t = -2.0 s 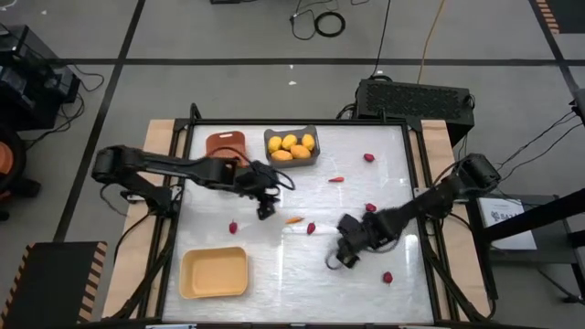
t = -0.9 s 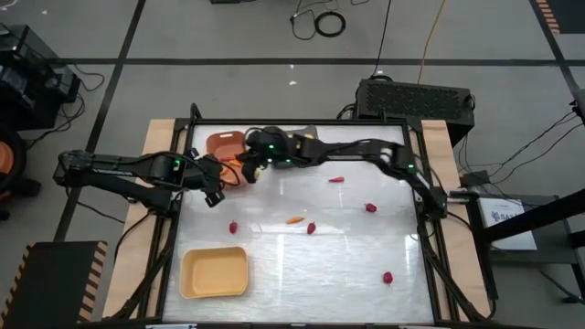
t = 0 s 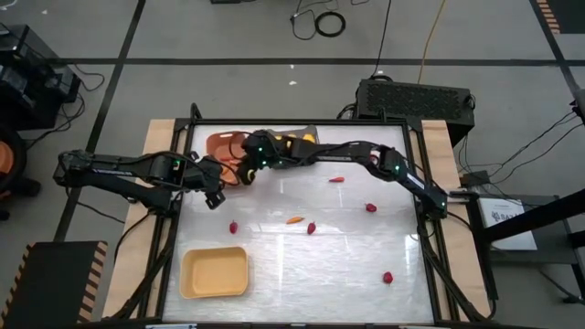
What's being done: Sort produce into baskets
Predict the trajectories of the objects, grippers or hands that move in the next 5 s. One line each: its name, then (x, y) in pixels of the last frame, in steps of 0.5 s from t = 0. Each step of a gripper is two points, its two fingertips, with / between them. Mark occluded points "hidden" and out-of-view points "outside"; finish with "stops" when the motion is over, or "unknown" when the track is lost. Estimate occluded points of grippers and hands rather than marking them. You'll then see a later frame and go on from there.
red carrot: (336, 179) (336, 179) hidden hidden hidden hidden hidden hidden hidden hidden (237, 171)
robot's left gripper: (215, 174)/(223, 185) (223, 176)/(230, 186) (238, 178)/(245, 189) (248, 174)/(255, 184) (251, 178)/(258, 187) (251, 178)/(258, 187) (251, 178)/(258, 188) (251, 181)/(257, 191) (250, 188)/(256, 199) (226, 189)/(232, 199) (210, 184)/(216, 194)
robot's right gripper: (236, 164)/(240, 159) (296, 190)/(297, 183) (326, 190)/(328, 183) (332, 187)/(334, 180) (332, 190)/(332, 183) (333, 186)/(333, 180) (329, 181)/(330, 175) (329, 181)/(330, 178) (330, 181)/(330, 181) (276, 178)/(276, 177) (230, 164)/(230, 164)

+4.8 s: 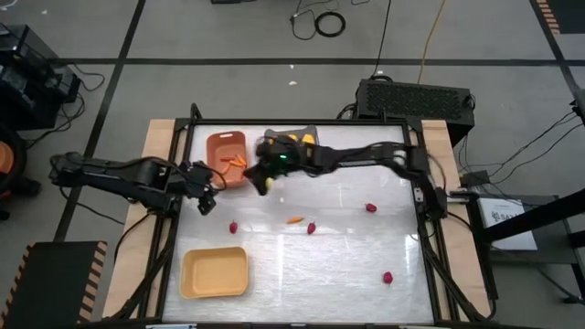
red carrot: (244, 175) (227, 164) (236, 169) (241, 172) (241, 172) (241, 172) (241, 172) (241, 172) (241, 172) (241, 172) hidden
orange carrot: (294, 220) (294, 220) (294, 220) (294, 220) (294, 220) (294, 220) hidden hidden hidden hidden (232, 164)
robot's right gripper: (244, 173)/(244, 173) (225, 161)/(225, 161) (226, 165)/(229, 163) (241, 181)/(243, 177) (284, 212)/(284, 206) (286, 220)/(285, 213) (291, 226)/(290, 219) (288, 225)/(288, 219) (292, 227)/(292, 221) (281, 221)/(281, 220) (235, 181)/(235, 181)

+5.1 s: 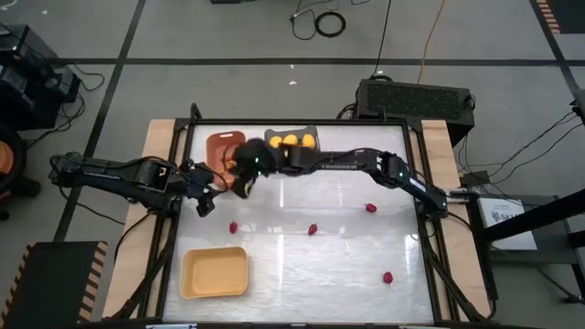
orange carrot: (232, 164) (231, 155) (235, 153) stops
red radish: (313, 229) (313, 229) (313, 229) (313, 229) (313, 229) (313, 229) hidden hidden hidden hidden (303, 239)
robot's left gripper: (213, 183)/(219, 194) (212, 183)/(218, 194) (212, 183)/(217, 194) (225, 184)/(230, 195) (254, 202)/(256, 214) (291, 217)/(293, 230) (317, 220)/(321, 232) (315, 221)/(321, 232) (311, 222)/(317, 233) (310, 224)/(314, 233) (308, 236)/(310, 241)
robot's right gripper: (229, 170)/(229, 170) (225, 140)/(225, 140) (227, 152)/(230, 149) (259, 156)/(263, 152) (319, 165)/(321, 159) (357, 193)/(358, 189) (378, 205)/(379, 201) (384, 203)/(384, 199) (385, 204)/(385, 200) (378, 201)/(378, 197) (374, 202)/(374, 198)

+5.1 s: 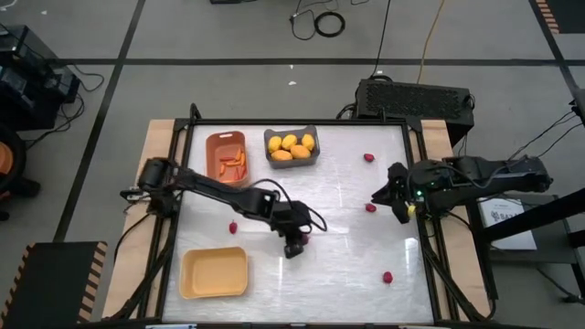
red radish: (303, 239) hidden hidden (207, 272) stops
red radish: (370, 207) (370, 207) hidden hidden hidden hidden hidden hidden hidden (253, 247) (246, 260)
robot's left gripper: (303, 239)/(304, 244) (241, 255)/(241, 261) (219, 263)/(219, 274) (238, 250)/(238, 264) (260, 232)/(259, 246) (260, 224)/(261, 236) (261, 224)/(262, 236) (255, 209)/(256, 221) (247, 202)/(248, 213) stops
robot's right gripper: (372, 202)/(372, 198) (354, 204)/(355, 200) (355, 209)/(356, 205) (365, 206)/(369, 200) (365, 209)/(376, 197) (366, 212)/(375, 202) (367, 210)/(374, 205) (337, 209)/(340, 206) (299, 227)/(300, 224) (251, 249)/(250, 245) (229, 261)/(227, 257)

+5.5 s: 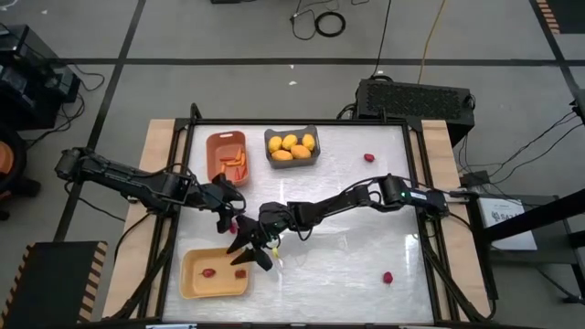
red radish: (388, 278) (388, 278) (388, 278) (388, 278) (388, 278) (388, 277) (390, 276) hidden hidden hidden (230, 260)
robot's left gripper: (243, 200)/(245, 211) (243, 204)/(244, 215) (245, 204)/(247, 215) (248, 202)/(250, 214) (249, 196)/(252, 207) (250, 187)/(254, 197) (250, 185)/(254, 195) (250, 186)/(254, 196) (251, 188)/(253, 198) (248, 194)/(250, 204) (237, 197)/(239, 208)
robot's right gripper: (230, 263)/(226, 253) (249, 257)/(248, 250) (313, 239)/(315, 232) (360, 261)/(366, 252) (379, 269)/(395, 259) (382, 278)/(398, 273) (387, 280)/(398, 276) (387, 279)/(392, 277) (335, 267)/(338, 266) (281, 241)/(282, 237) (236, 259)/(235, 254)

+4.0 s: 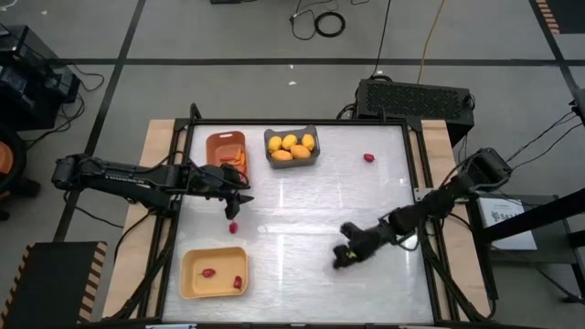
red radish: hidden hidden (230, 260) (234, 264) (241, 269) stops
robot's left gripper: (251, 188)/(253, 198) (248, 194)/(250, 204) (237, 197)/(239, 208) (237, 198)/(239, 208) (236, 198)/(238, 208) (237, 197)/(239, 208) (240, 195)/(243, 205) (240, 189)/(246, 197) stops
robot's right gripper: (335, 267)/(338, 266) (281, 241)/(282, 237) (236, 259)/(235, 254) (230, 266)/(227, 260) (231, 261)/(228, 253) (280, 245)/(281, 239) (327, 180)/(329, 172) (359, 153)/(364, 147) (366, 151)/(371, 144) (372, 161)/(376, 155) (369, 160)/(373, 154)

